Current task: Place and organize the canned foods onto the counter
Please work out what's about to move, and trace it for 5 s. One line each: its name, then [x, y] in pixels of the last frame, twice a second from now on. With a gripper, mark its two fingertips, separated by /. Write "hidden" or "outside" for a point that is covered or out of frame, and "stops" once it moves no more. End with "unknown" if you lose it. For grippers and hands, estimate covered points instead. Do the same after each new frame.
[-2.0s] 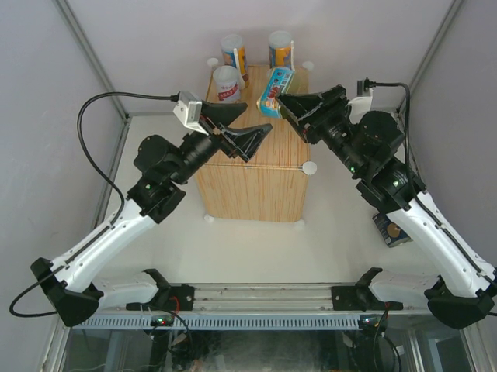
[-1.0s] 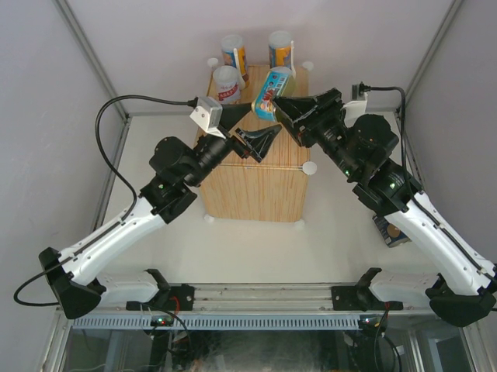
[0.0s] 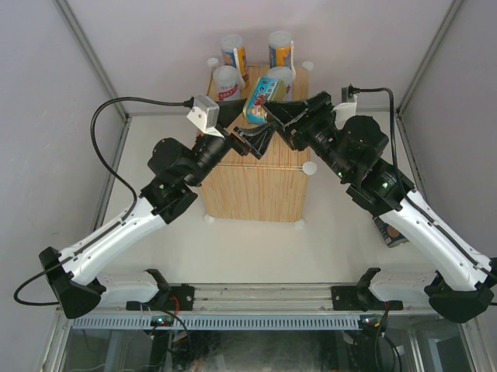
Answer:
blue rectangular tin with gold lid: [264, 100] [261, 99] [261, 99] [261, 99] [263, 98] [263, 99] [264, 99] [266, 100] [262, 101] [242, 100] [228, 102]
robot's left gripper: [251, 100]/[278, 120] [245, 95]/[273, 112] [249, 96]/[271, 110] [252, 98]/[270, 109] [253, 99]/[271, 110] [253, 99]/[271, 111] [251, 99]/[270, 111] [251, 101]/[270, 113] [252, 104]/[270, 117] [248, 106]/[266, 118] [215, 97]/[235, 106]
robot's right gripper: [264, 105]/[268, 116] [261, 104]/[265, 116] [260, 104]/[264, 116] [260, 104]/[264, 116] [262, 104]/[267, 115] [264, 104]/[268, 115] [264, 105]/[268, 116] [264, 107]/[270, 117] [266, 111]/[271, 120] [263, 113]/[269, 123] [272, 108]/[278, 118]

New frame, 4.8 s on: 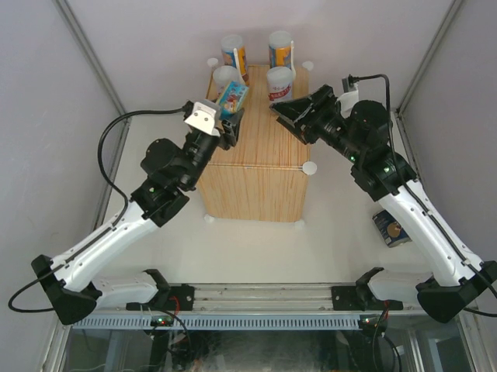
blue rectangular tin with gold lid: [231, 99] [225, 105] [218, 113] [218, 125] [216, 133] [214, 140] [213, 145] [214, 148] stops
robot's left gripper: [223, 98]/[243, 108] [215, 103]/[235, 113] [212, 111]/[230, 122] [215, 124]/[231, 136] [213, 135]/[228, 147] [213, 143]/[226, 157] [213, 147]/[225, 162] [215, 150]/[226, 165] [215, 150]/[225, 165] [214, 150]/[225, 166] [214, 145]/[230, 168]
robot's right gripper: [271, 107]/[278, 117] [275, 114]/[282, 125] [282, 121]/[288, 131] [290, 125]/[296, 134] [289, 130]/[296, 138] [288, 135]/[295, 143] [286, 137]/[293, 144] [282, 140]/[289, 148] stops

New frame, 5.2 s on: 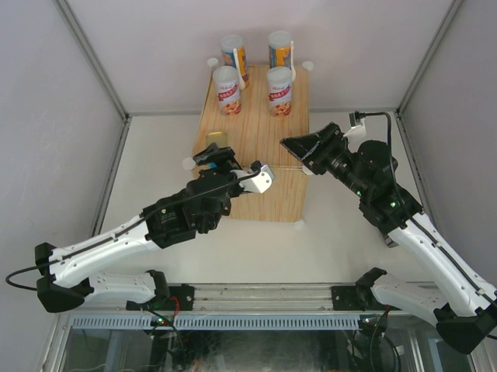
robot's left gripper: [215, 144]/[231, 166] [209, 143]/[227, 165] [208, 143]/[229, 165] [209, 146]/[231, 168] [207, 144]/[231, 166] [204, 145]/[229, 167] [204, 143]/[229, 165] [187, 142]/[201, 149] [201, 167]/[206, 170] [212, 175]/[213, 175] [216, 168]/[216, 168]
robot's right gripper: [282, 141]/[289, 148] [280, 141]/[288, 149] [277, 143]/[285, 150] [277, 143]/[285, 150] [276, 142]/[285, 149] [275, 143]/[284, 150] [275, 140]/[284, 147] [273, 136]/[283, 142] stops

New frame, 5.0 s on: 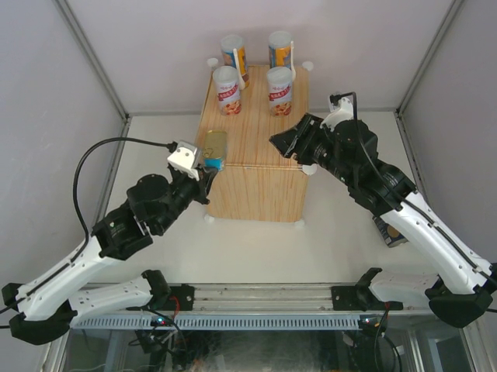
blue rectangular tin with gold lid: [215, 150] [215, 149] [215, 144] [216, 141] [217, 138] stops
robot's left gripper: [216, 168]/[216, 168] [213, 162]/[214, 162] [216, 157]/[216, 158] [213, 153]/[214, 153] [213, 151]/[213, 151] [216, 149]/[216, 149] [218, 148]/[218, 148] [218, 147]/[218, 147] [203, 145]/[218, 150] [196, 144]/[219, 151] [200, 140]/[224, 148]
robot's right gripper: [272, 138]/[285, 141] [270, 137]/[283, 140] [271, 134]/[285, 137] [271, 133]/[284, 136] [271, 130]/[285, 133] [272, 131]/[286, 134] [271, 132]/[285, 135] [272, 133]/[286, 136] [282, 135]/[298, 138] [321, 148]/[345, 156] [369, 181]/[397, 199]

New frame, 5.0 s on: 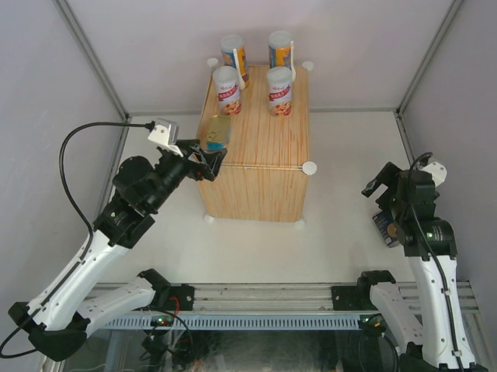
dark blue round can: [391, 228] [391, 228] [391, 228] [391, 228] [391, 228] [391, 228] [391, 228] [391, 229] [386, 227] [371, 221] [351, 207]
robot's left gripper: [200, 140]/[225, 148] [207, 142]/[231, 151] [205, 149]/[228, 161] [203, 150]/[226, 164] [198, 159]/[221, 172] [192, 161]/[215, 174] [189, 163]/[213, 174] [190, 163]/[214, 174] [189, 162]/[213, 172] [186, 161]/[211, 170] [184, 162]/[210, 171]
robot's right gripper: [369, 184]/[397, 202] [367, 196]/[396, 211] [370, 198]/[401, 208] [375, 208]/[406, 214] [369, 213]/[400, 214] [368, 218]/[399, 217] [370, 222]/[400, 220] [372, 225]/[400, 223] [371, 225]/[398, 223] [355, 212]/[380, 215] [337, 194]/[359, 201]

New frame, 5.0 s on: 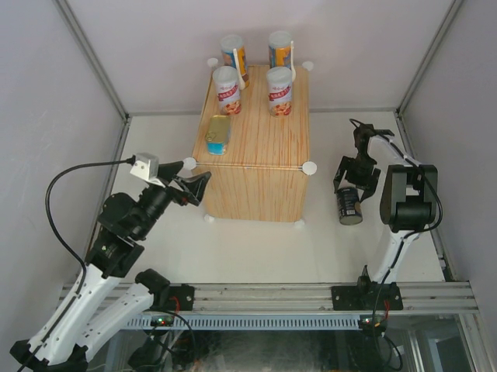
dark blue round can: [349, 206] [345, 201] [340, 197] [338, 196] [337, 196] stops
robot's left gripper: [185, 162]/[210, 171] [188, 158]/[213, 164] [180, 148]/[205, 145] [174, 144]/[199, 138] [167, 142]/[192, 136] [168, 143]/[193, 137] [167, 143]/[193, 138] [166, 143]/[193, 138] [167, 144]/[193, 139] [168, 144]/[195, 139] [162, 142]/[188, 136]
robot's right gripper: [337, 193]/[359, 201] [333, 189]/[354, 196] [327, 185]/[348, 191] [325, 184]/[348, 190] [327, 181]/[351, 187] [332, 176]/[357, 182] [327, 178]/[352, 182] [325, 183]/[349, 186] [324, 187]/[346, 189] [324, 189]/[344, 191] [324, 191]/[344, 193]

